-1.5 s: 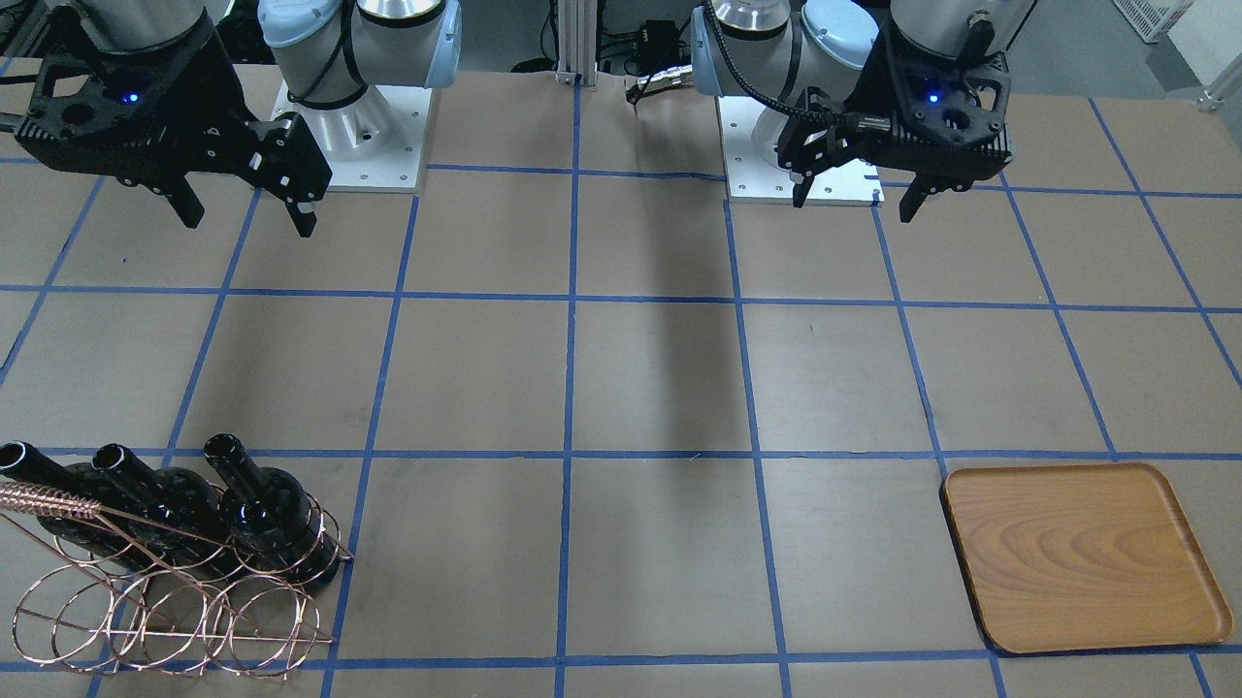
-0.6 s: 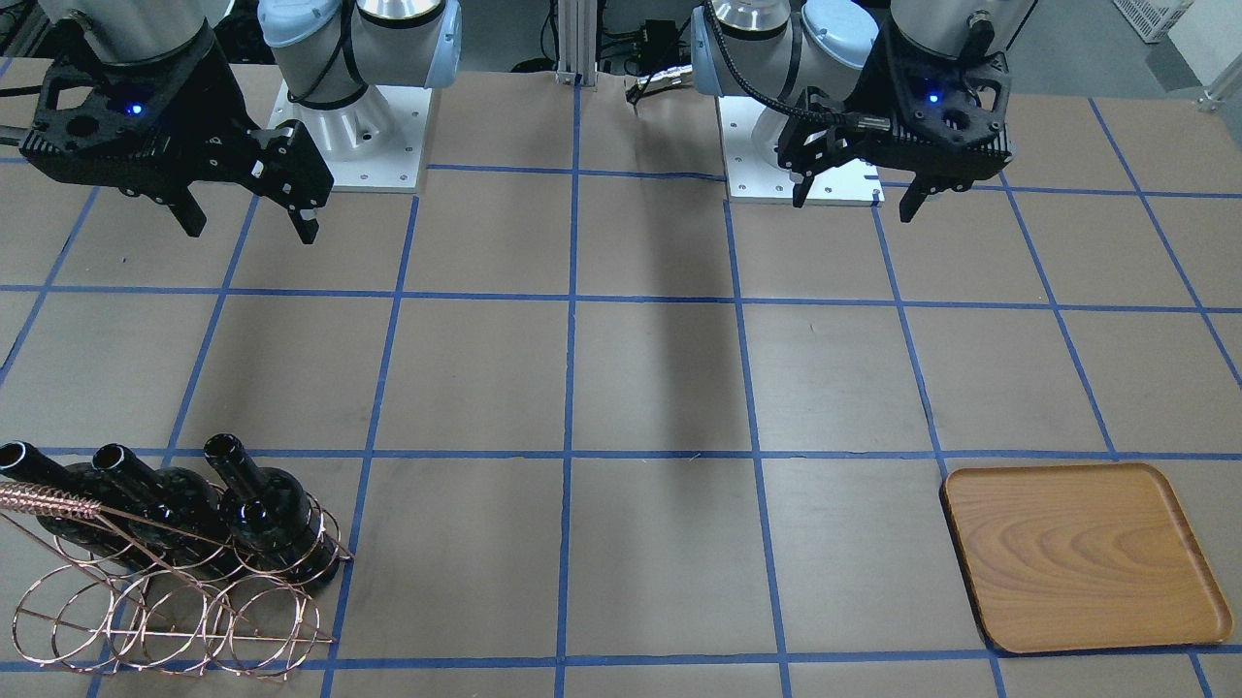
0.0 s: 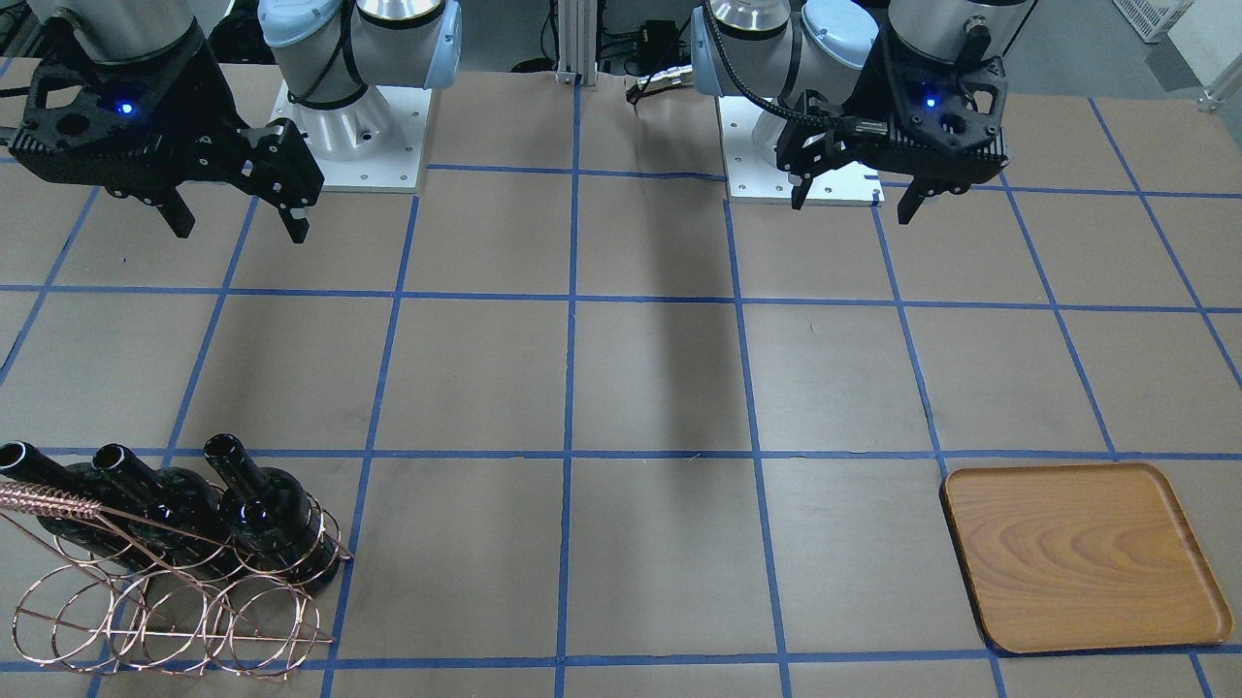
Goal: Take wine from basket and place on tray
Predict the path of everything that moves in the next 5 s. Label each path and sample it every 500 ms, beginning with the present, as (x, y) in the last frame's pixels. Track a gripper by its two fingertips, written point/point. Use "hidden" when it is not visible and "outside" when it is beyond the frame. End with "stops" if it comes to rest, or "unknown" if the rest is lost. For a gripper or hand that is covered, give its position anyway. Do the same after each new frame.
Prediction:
robot's right gripper: (301, 241)/(195, 235) (285, 249)/(179, 245) (211, 310)/(99, 313) (179, 410)/(78, 418) (174, 460)/(82, 469) (174, 470)/(95, 477) (180, 467)/(108, 474) (175, 462)/(135, 466) (160, 461)/(137, 463) (146, 463)/(143, 463) (178, 463)/(92, 471)

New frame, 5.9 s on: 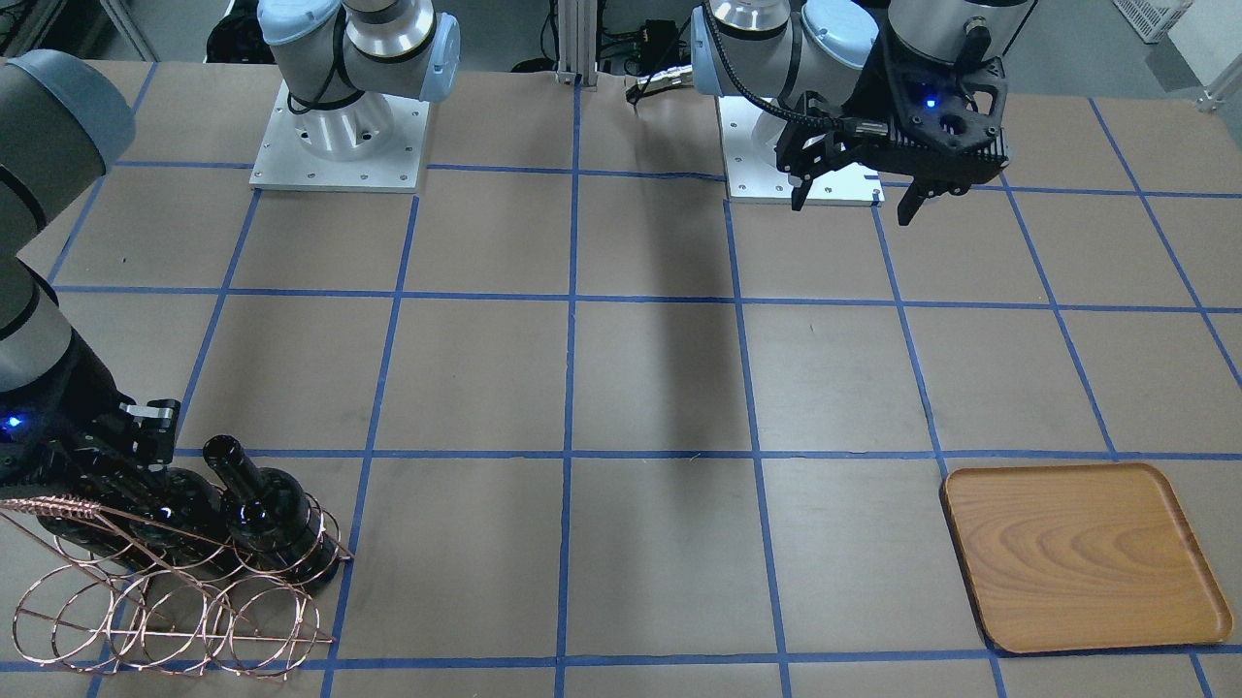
dark wine bottle: (169, 510) (156, 498) (144, 487) (141, 445) (148, 371) (177, 320) (271, 335) (392, 349) (532, 361) (572, 352) (602, 341)
robot's left gripper: (901, 209)/(801, 199) (901, 209)/(801, 199) (901, 209)/(801, 199) (901, 209)/(801, 199) (901, 209)/(801, 199) (903, 208)/(803, 198) (917, 217)/(814, 207) (923, 216)/(821, 205) (953, 210)/(850, 199) stops
robot's right gripper: (162, 478)/(113, 482) (155, 478)/(117, 481) (117, 463)/(76, 466) (102, 388)/(58, 390) (101, 285)/(56, 287) (130, 248)/(87, 248) (228, 271)/(187, 270) (394, 300)/(357, 298) (539, 312)/(505, 310) (621, 306)/(591, 304) (649, 293)/(621, 292)

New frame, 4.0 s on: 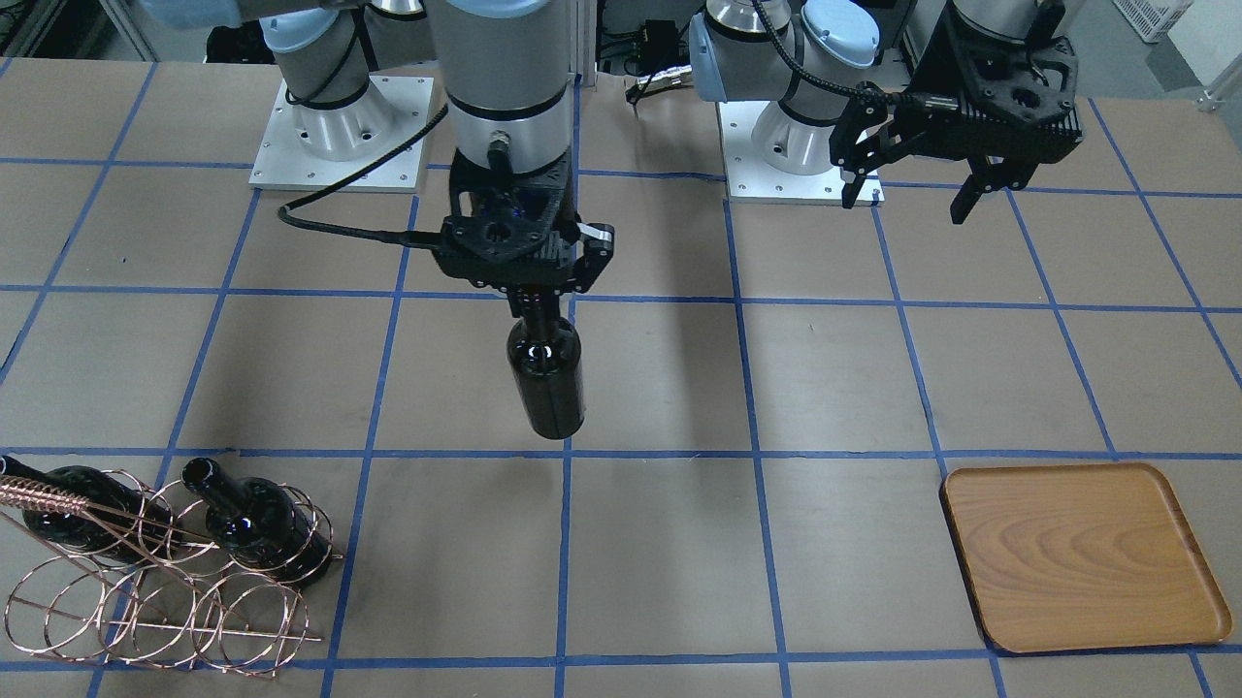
dark wine bottle: (545, 363) (575, 351) (605, 340) (634, 328) (643, 326) stops
robot's left gripper: (954, 209)/(852, 199) (959, 205)/(856, 195) (955, 208)/(853, 198) (953, 208)/(852, 198) (953, 207)/(851, 198) (952, 207)/(851, 197) (941, 209)/(841, 203) (834, 221)/(739, 219) (736, 252)/(650, 248) (716, 278)/(634, 273) (700, 272)/(624, 267)
robot's right gripper: (550, 313)/(516, 311) (626, 304)/(596, 302) (649, 293)/(621, 291) (649, 292)/(621, 290) (652, 288)/(623, 286) (680, 274)/(611, 270) (640, 268)/(552, 264) (487, 307)/(390, 305) (415, 307)/(313, 305) (383, 287)/(277, 292) (380, 286)/(274, 290)

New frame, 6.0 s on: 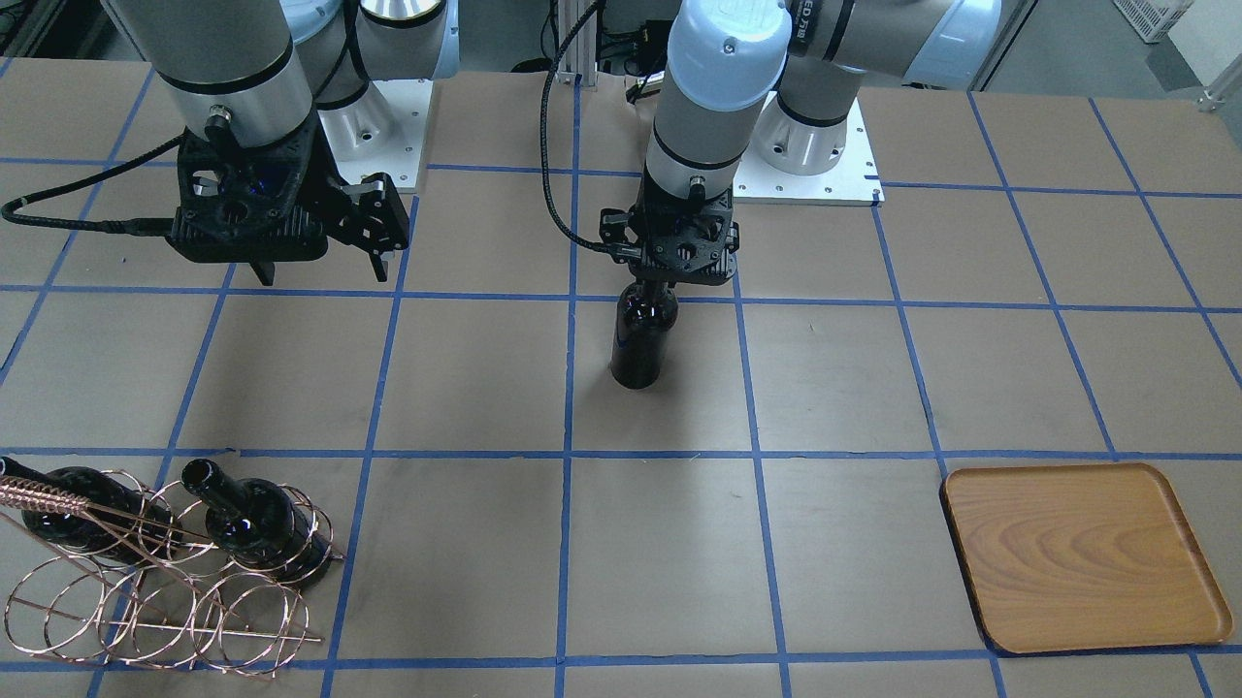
dark wine bottle: (644, 318) (697, 320) (783, 341) (934, 398) (1062, 450) (1130, 477) (1188, 501) (1191, 508) (1186, 510) (1186, 516) (1186, 522)
robot's left gripper: (677, 261)/(649, 259) (692, 254)/(663, 253) (819, 273)/(787, 271) (999, 329)/(965, 327) (1143, 388)/(1109, 385) (1240, 420)/(1208, 418) outside outside outside outside outside/(1205, 392)

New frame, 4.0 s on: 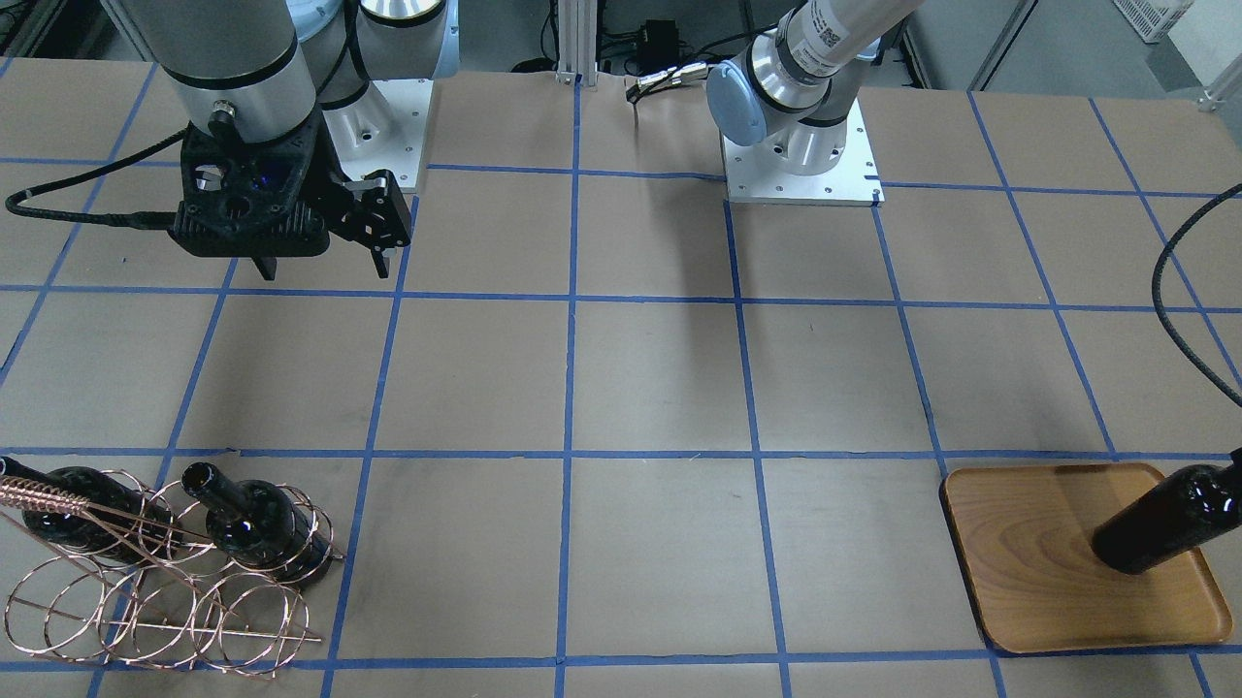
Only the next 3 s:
robot's left gripper: outside outside outside/(1192, 389) (1109, 361)/(1013, 349) (956, 296)/(855, 283) (898, 257)/(797, 238) (890, 250)/(791, 232)

